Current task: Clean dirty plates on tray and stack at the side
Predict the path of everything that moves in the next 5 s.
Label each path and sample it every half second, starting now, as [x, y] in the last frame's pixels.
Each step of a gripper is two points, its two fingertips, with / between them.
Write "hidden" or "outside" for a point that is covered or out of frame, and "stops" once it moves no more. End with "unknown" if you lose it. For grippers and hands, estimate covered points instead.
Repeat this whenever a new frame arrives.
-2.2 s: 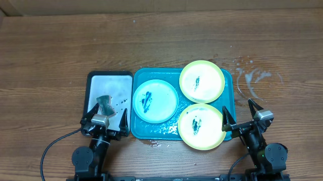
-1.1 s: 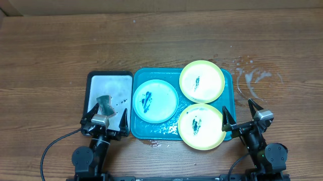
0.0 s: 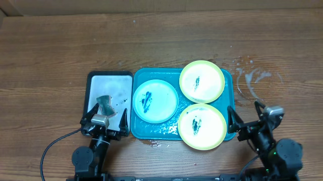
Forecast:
robot's left gripper: [99, 105]/[125, 109] [98, 105]/[125, 109] [98, 105]/[124, 109] [98, 105]/[124, 109] [104, 105]/[128, 111] [97, 100]/[122, 99] [91, 88]/[117, 84] [91, 90]/[116, 82] [95, 95]/[109, 87] [100, 103]/[108, 99] [106, 107]/[111, 104]
robot's right gripper: [228, 106]/[255, 102] [216, 89]/[241, 90] [196, 97]/[219, 98] [179, 93]/[202, 90] [177, 88]/[199, 86] [176, 87]/[199, 86] [175, 98]/[197, 102] [157, 112]/[179, 111] [160, 113]/[182, 113] stops

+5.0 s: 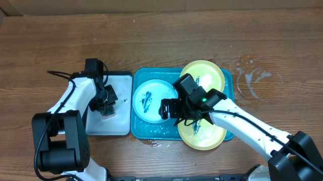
green and pink sponge: [106, 107] [111, 108] [109, 103] [108, 104] [109, 108] [110, 108] [111, 108] [115, 105] [134, 92] [147, 102] [152, 104]
robot's left gripper: [106, 107]/[111, 104] [111, 106]/[112, 106] [108, 98]/[108, 98] [109, 100]/[109, 100] [110, 104]/[110, 104] [111, 105]/[111, 105] [112, 105]/[113, 105] [110, 97]/[110, 97] [139, 88]/[139, 88] [141, 100]/[142, 100] [152, 97]/[153, 97]
robot's right gripper: [160, 113]/[183, 113] [161, 112]/[184, 112] [163, 110]/[186, 110] [167, 112]/[190, 110] [166, 106]/[182, 106] [181, 100]/[183, 101] [178, 102]/[178, 102] stops

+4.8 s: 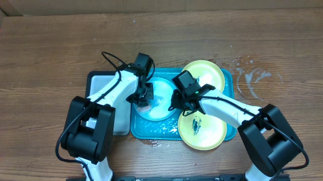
green and pink sponge: [144, 104] [164, 104] [158, 99] [155, 96] [160, 101] [164, 105] [166, 108] [156, 103] [148, 96] [147, 92] [124, 84]
robot's left gripper: [145, 100]/[145, 100] [169, 101]/[169, 101] [164, 92]/[164, 92] [146, 93]/[146, 93] [150, 109]/[150, 109] [169, 108]/[169, 108] [166, 103]/[166, 103] [150, 97]/[150, 97] [145, 88]/[145, 88] [157, 90]/[157, 90] [123, 78]/[123, 78]

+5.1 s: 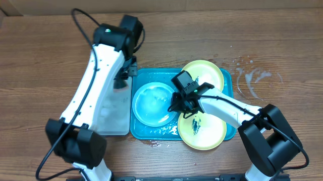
light blue plate: [155, 105] [158, 106] [161, 101] [161, 95] [172, 84] [165, 82] [166, 78] [162, 83] [160, 86] [158, 88] [152, 93]
green and pink sponge: [121, 83] [111, 95] [106, 100] [102, 99] [103, 99] [104, 98] [104, 97] [104, 97] [104, 97] [104, 97] [104, 94]
robot's left gripper: [118, 78]/[119, 78] [110, 93]/[110, 93] [97, 96]/[97, 96] [99, 95]/[99, 94] [100, 94]/[100, 94] [101, 93]/[101, 93] [102, 91]/[102, 91] [102, 91]/[102, 91] [102, 91]/[102, 91] [102, 91]/[102, 91] [102, 89]/[102, 89]
robot's right gripper: [178, 108]/[178, 108] [178, 102]/[178, 102] [198, 115]/[198, 115] [185, 95]/[186, 95] [196, 83]/[196, 83] [192, 76]/[192, 76] [191, 71]/[191, 71] [181, 78]/[181, 78] [167, 83]/[167, 83] [168, 83]/[168, 83] [164, 86]/[164, 86]

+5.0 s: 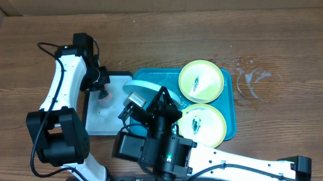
light blue plate: [152, 94] [145, 98] [147, 95] [190, 87] [232, 80] [267, 75] [268, 81] stops
green and pink sponge: [104, 94] [108, 103] stops
robot's left gripper: [103, 89]/[103, 89] [104, 102]/[115, 99] [98, 96]/[121, 90] [104, 88]/[128, 83] [105, 89]/[129, 84] stops
robot's right gripper: [164, 87]/[164, 87] [168, 91]/[168, 91] [173, 85]/[173, 84] [201, 73]/[201, 73] [270, 71]/[270, 71] [287, 95]/[287, 95] [278, 90]/[288, 101] [246, 71]/[259, 78] [227, 83]/[240, 87] [218, 86]/[229, 89] [218, 88]/[223, 90]

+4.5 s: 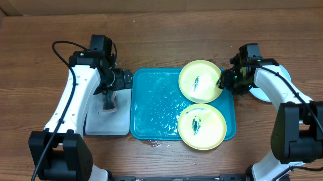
yellow plate: [201, 81] [197, 81] [192, 80] [173, 87] [165, 93] [165, 93] [166, 94] [167, 94] [168, 93] [167, 95] [166, 96]
green and pink sponge: [110, 102] [110, 102] [110, 102] [110, 102] [110, 102] [110, 102] [114, 102] [116, 100] [117, 96] [117, 103] [117, 101]
robot's left gripper: [104, 90]/[129, 85] [105, 91]/[128, 86] [105, 91]/[128, 86] [103, 91]/[126, 87] [102, 100]/[124, 96] [107, 99]/[123, 96] [115, 99]/[115, 99] [115, 92]/[115, 92] [115, 91]/[116, 91] [117, 101]/[117, 101] [117, 101]/[118, 101]
robot's right gripper: [218, 86]/[229, 89] [218, 88]/[223, 90] [215, 87]/[215, 87] [190, 95]/[190, 95] [188, 97]/[188, 97] [188, 98]/[188, 98] [189, 99]/[189, 99] [189, 99]/[189, 99] [192, 96]/[192, 96] [189, 97]/[189, 97] [189, 97]/[189, 97]

